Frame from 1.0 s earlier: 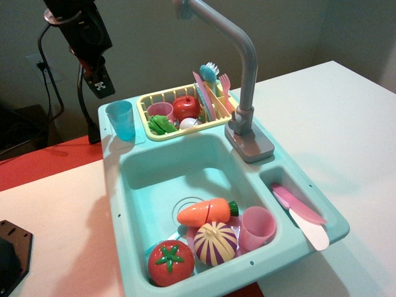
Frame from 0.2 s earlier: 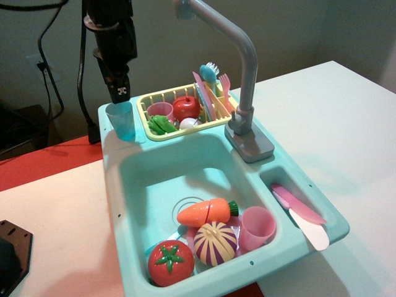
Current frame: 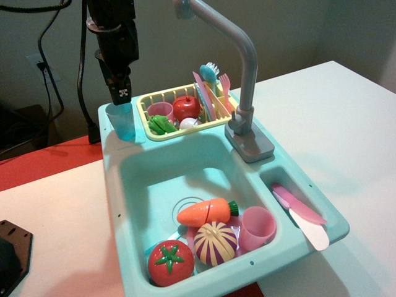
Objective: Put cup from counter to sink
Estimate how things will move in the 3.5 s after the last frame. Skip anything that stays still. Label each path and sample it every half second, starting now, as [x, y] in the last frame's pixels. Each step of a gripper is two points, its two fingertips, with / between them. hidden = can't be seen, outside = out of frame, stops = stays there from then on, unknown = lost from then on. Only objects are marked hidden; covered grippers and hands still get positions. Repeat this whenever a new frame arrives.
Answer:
blue plastic cup: [121, 120] [121, 120] [120, 121] [132, 124] [145, 127] [164, 161] [157, 186] [158, 184]
black robot gripper: [123, 103]/[119, 92] [121, 112]/[118, 101] [121, 120]/[120, 116] [133, 127]/[131, 121] [145, 134]/[143, 126] [165, 171]/[163, 162] [155, 193]/[153, 184] [137, 173]/[134, 155]

